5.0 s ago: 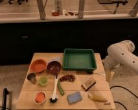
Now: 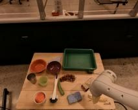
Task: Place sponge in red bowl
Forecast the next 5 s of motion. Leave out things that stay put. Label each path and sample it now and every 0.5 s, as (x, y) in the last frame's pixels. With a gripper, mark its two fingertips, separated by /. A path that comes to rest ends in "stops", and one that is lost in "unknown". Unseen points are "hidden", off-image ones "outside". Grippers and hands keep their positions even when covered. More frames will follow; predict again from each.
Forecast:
robot's right gripper: (93, 100)/(86, 84) (92, 101)/(85, 84) (90, 102)/(84, 85) (88, 102)/(82, 85) (86, 102)/(81, 85) (84, 102)/(80, 85) (83, 102)/(79, 86) (82, 103)/(78, 86) (81, 103)/(78, 86) (81, 103)/(77, 87) (81, 104)/(77, 87)

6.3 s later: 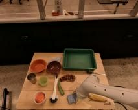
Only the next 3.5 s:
blue sponge: (74, 98) (74, 95) (73, 93) (72, 90) (71, 88) (71, 85) (70, 82) (69, 80)
robot's right gripper: (75, 100)/(73, 94) (75, 97)/(74, 96) (76, 95)/(75, 94) (76, 93)/(76, 92) (75, 90)/(74, 89) (73, 86)/(73, 85) (70, 81)/(70, 80) (69, 78)/(68, 78)

